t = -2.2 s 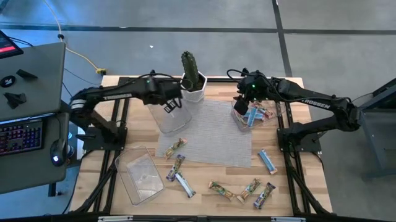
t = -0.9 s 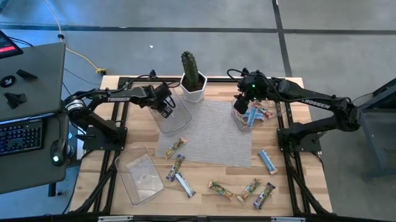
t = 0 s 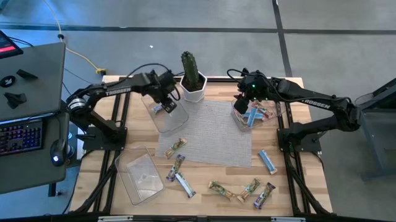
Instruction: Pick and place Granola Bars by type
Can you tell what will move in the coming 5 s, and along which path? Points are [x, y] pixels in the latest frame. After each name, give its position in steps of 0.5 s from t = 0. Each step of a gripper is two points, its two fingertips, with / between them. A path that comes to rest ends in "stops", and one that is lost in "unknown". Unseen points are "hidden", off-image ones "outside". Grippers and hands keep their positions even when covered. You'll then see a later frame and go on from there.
green and tan granola bar: [176, 147] [176, 147] hidden hidden hidden hidden hidden hidden hidden hidden [165, 113]
robot's left gripper: [166, 101]/[169, 105] [176, 129]/[178, 134] [173, 148]/[177, 153] [174, 148]/[177, 153] [171, 144]/[175, 148] [169, 147]/[172, 151] [176, 153]/[177, 155] [173, 123]/[174, 125] [165, 106]/[166, 108] [161, 110]/[163, 112] [164, 110]/[167, 115]

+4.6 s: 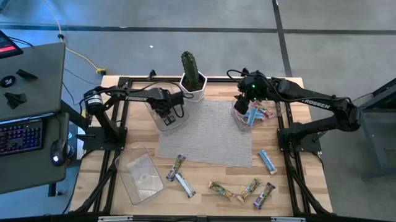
green and tan granola bar: [249, 190] [249, 190] [249, 190] [249, 190] hidden hidden hidden hidden hidden hidden [168, 114]
robot's left gripper: [162, 110]/[164, 112] [164, 110]/[166, 115] [176, 108]/[178, 115] [176, 111]/[177, 118] [176, 112]/[178, 118] [177, 112]/[179, 118] [177, 112]/[179, 118] [174, 112]/[176, 119] [156, 93]/[159, 101] [147, 88]/[151, 96] [148, 89]/[152, 96]
robot's right gripper: [234, 97]/[238, 91] [234, 97]/[238, 91] [232, 104]/[235, 98] [236, 155]/[234, 149] [246, 186]/[243, 180] [250, 196]/[246, 189] [250, 198]/[245, 190] [246, 194]/[244, 189] [229, 172]/[227, 168] [184, 117]/[184, 112] [169, 117]/[168, 113]

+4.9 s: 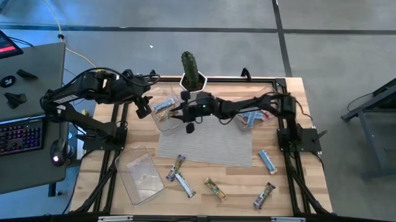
robot's right gripper: [171, 115]/[170, 111] [171, 118]/[170, 114] [171, 116]/[171, 113] [168, 114]/[167, 110] [167, 117]/[166, 113] [167, 114]/[167, 107] [189, 138]/[186, 133] [206, 172]/[203, 162] [217, 195]/[216, 185] [216, 197]/[217, 187] [219, 197]/[219, 188]

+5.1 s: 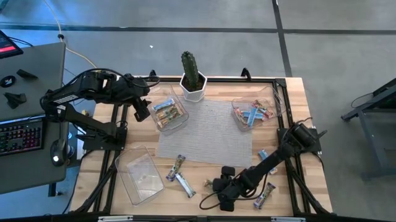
green and tan granola bar: [217, 188] [217, 188] [202, 156] [181, 121] [171, 111] [170, 114] [170, 118] [171, 118] [171, 119] [172, 123] [172, 124]
robot's right gripper: [219, 197]/[220, 187] [221, 189]/[221, 184] [205, 158]/[205, 154] [178, 112]/[178, 109] [172, 117]/[172, 114] [171, 111]/[171, 108] [174, 119]/[173, 117] [177, 116]/[176, 114] [174, 116]/[173, 113] [175, 117]/[174, 112] [187, 135]/[184, 129]

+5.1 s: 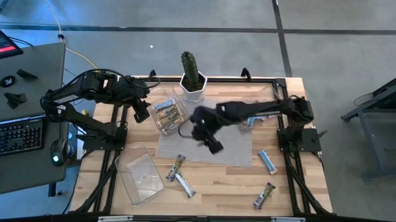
blue granola bar: [267, 162] [267, 162] [267, 162] [267, 162] [267, 162] [267, 162] [267, 162] [267, 161] [255, 156] [218, 137] [182, 115]
robot's left gripper: [147, 97]/[150, 103] [147, 97]/[150, 104] [156, 95]/[159, 102] stops
robot's right gripper: [196, 145]/[193, 139] [224, 162]/[221, 157] [235, 163]/[233, 158] [251, 161]/[250, 157] [254, 166]/[254, 162] [259, 154]/[260, 149] [264, 156]/[266, 150] [263, 160]/[265, 155] [259, 160]/[259, 158] [216, 136]/[216, 134] [174, 110]/[174, 107]

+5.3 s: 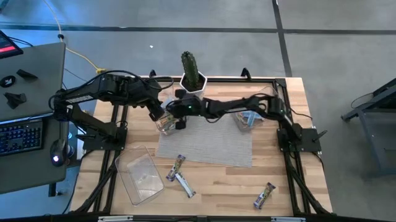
clear plastic container: [166, 110] [167, 109] [174, 107] stops
green and tan granola bar: [166, 112] [166, 112] [174, 110] stops
green and tan granola bar: [170, 118] [170, 118] hidden [179, 115] stops
green and tan granola bar: [173, 124] [173, 123] hidden [185, 120] stops
robot's left gripper: [157, 95]/[162, 101] [156, 96]/[160, 102] [156, 96]/[161, 102] [157, 103]/[161, 109] [168, 132]/[172, 139] [172, 158]/[176, 163] [175, 163]/[180, 167] [173, 163]/[178, 167] [172, 162]/[178, 165] [167, 163]/[173, 167] [167, 164]/[172, 168]
robot's right gripper: [166, 109]/[166, 107] [170, 114]/[169, 112] [174, 109]/[173, 103] [195, 121]/[195, 115] [225, 136]/[225, 130] [221, 142]/[222, 136] [218, 141]/[218, 135] stops

